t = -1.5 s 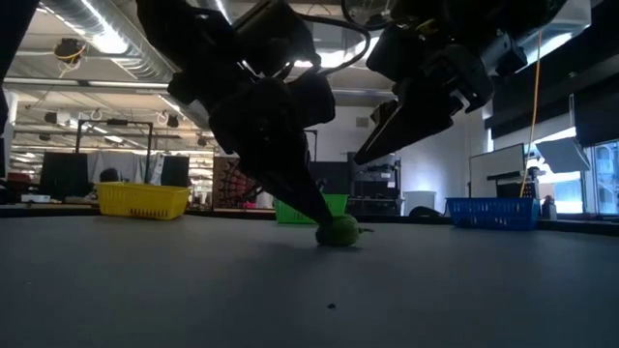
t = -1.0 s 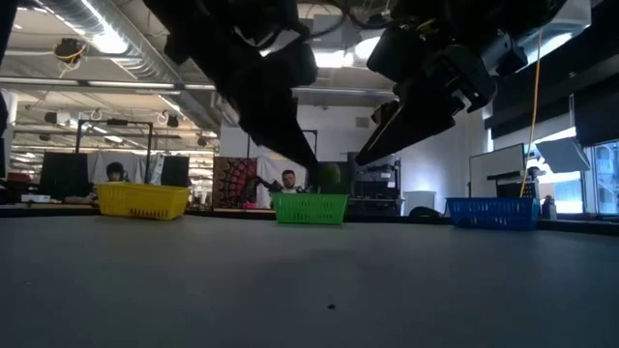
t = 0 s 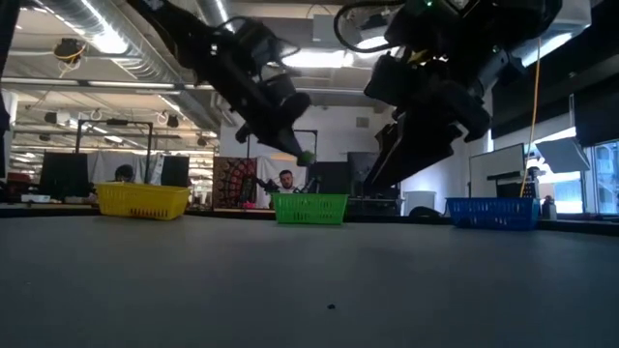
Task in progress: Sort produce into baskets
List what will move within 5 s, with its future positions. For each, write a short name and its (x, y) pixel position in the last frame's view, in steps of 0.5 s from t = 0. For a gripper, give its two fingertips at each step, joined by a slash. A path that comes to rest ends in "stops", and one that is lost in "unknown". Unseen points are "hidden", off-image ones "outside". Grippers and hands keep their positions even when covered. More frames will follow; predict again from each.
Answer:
robot's left gripper: (300, 154)/(300, 154) (288, 171)/(288, 171) (286, 168)/(293, 166) (275, 126)/(283, 120) (224, 99)/(228, 85) (135, 74)/(135, 47) outside outside outside outside outside

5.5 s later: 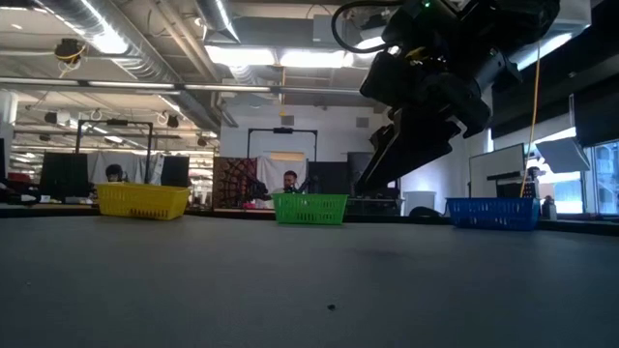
red chili pepper: hidden hidden (27, 118) (111, 120) (160, 127) (164, 141) (159, 164) (153, 185) hidden hidden hidden
robot's left gripper: outside outside outside (131, 108)/(131, 108) (162, 125)/(163, 125) (161, 137)/(162, 137) (159, 160)/(160, 160) (152, 182)/(153, 183) (151, 175)/(160, 183) (169, 156)/(178, 163) (176, 149)/(182, 149)
robot's right gripper: (370, 186)/(360, 190) (369, 185)/(359, 190) (369, 185)/(359, 190) (370, 186)/(360, 191) (370, 187)/(361, 191) (371, 189)/(362, 192) (374, 192)/(364, 195) stops

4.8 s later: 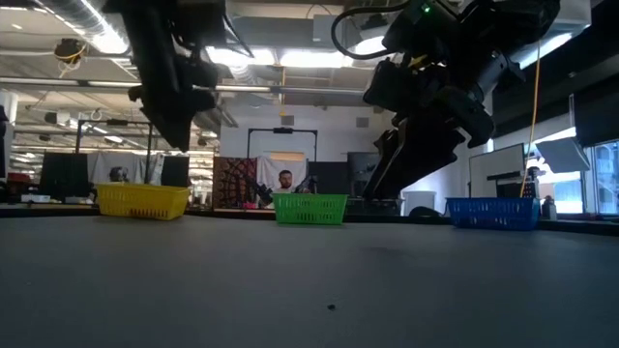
robot's left gripper: (177, 147)/(185, 151) (155, 144)/(161, 140) (82, 125)/(84, 112) outside outside outside outside outside outside outside (51, 151)/(51, 151)
robot's right gripper: (377, 196)/(367, 198) (375, 194)/(366, 197) (372, 191)/(363, 194) (372, 191)/(363, 194) (368, 187)/(360, 191) (368, 186)/(359, 190) (368, 186)/(359, 190) (368, 186)/(359, 190) (368, 186)/(359, 190) (365, 183)/(356, 187) (358, 176)/(351, 181)

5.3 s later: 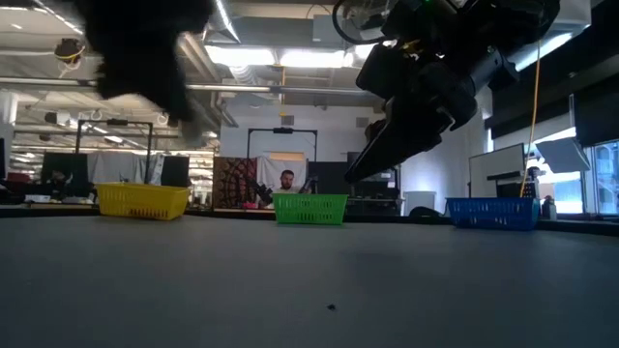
white garlic bulb: (192, 127) (279, 108) (316, 107) (320, 111) (324, 125) (371, 127) (421, 132) (449, 148) (462, 159) hidden hidden
robot's left gripper: (188, 124)/(188, 124) (283, 92)/(283, 91) (306, 111)/(306, 110) (311, 104)/(312, 103) (310, 107)/(317, 99) (295, 123)/(308, 111) (292, 126)/(305, 115) stops
robot's right gripper: (357, 174)/(348, 181) (350, 165)/(339, 170) (321, 124)/(314, 132) (311, 110)/(308, 117) (313, 122)/(312, 124) (366, 135)/(365, 134) (421, 131)/(420, 129) (446, 155)/(447, 154) (466, 178)/(469, 177) (476, 201)/(479, 199) (476, 189)/(484, 185)

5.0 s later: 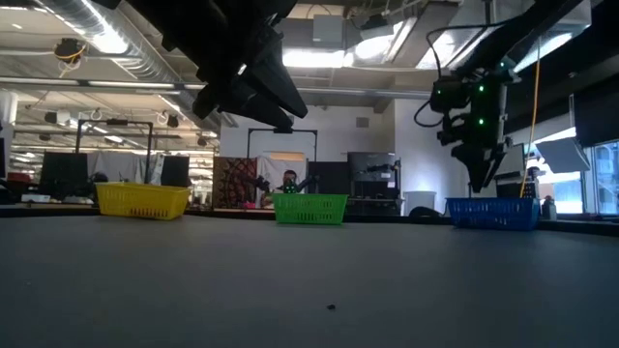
robot's left gripper: (292, 125)/(304, 115) (292, 125)/(304, 115) (289, 107)/(300, 92) (259, 1)/outside (245, 6)/outside outside outside outside outside outside outside
robot's right gripper: (476, 189)/(484, 185) (467, 179)/(469, 176) (449, 167)/(443, 166) (469, 159)/(455, 160) (471, 158)/(456, 160) (465, 155)/(451, 158) (461, 154)/(447, 156) stops

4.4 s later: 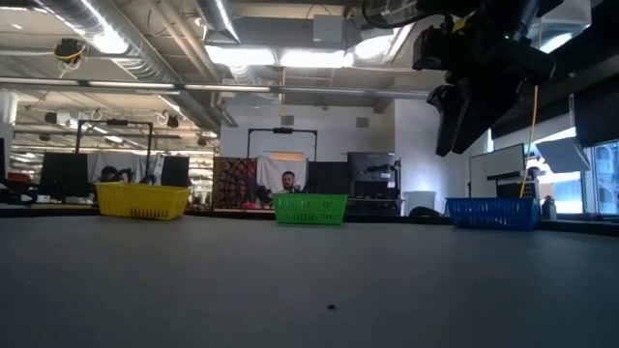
white garlic bulb: hidden hidden (70, 129) (243, 75) (316, 38) (322, 36) (319, 42) (321, 44) (323, 46) (364, 57) (414, 95)
robot's left gripper: outside outside outside (264, 70)/(265, 68) (321, 31)/(323, 29) (323, 34)/(325, 32) (318, 38)/(321, 37) (320, 36)/(322, 35) (319, 39)/(322, 37) (311, 44)/(323, 37) (301, 59)/(313, 53)
robot's right gripper: (456, 151)/(442, 154) (458, 152)/(444, 155) (451, 149)/(437, 152) (377, 93)/(370, 103) (351, 53)/(349, 73) (330, 41)/(328, 65) (328, 29)/(325, 56) (316, 46)/(315, 56) (316, 55)/(316, 57) (353, 66)/(353, 68) (437, 114)/(437, 114)

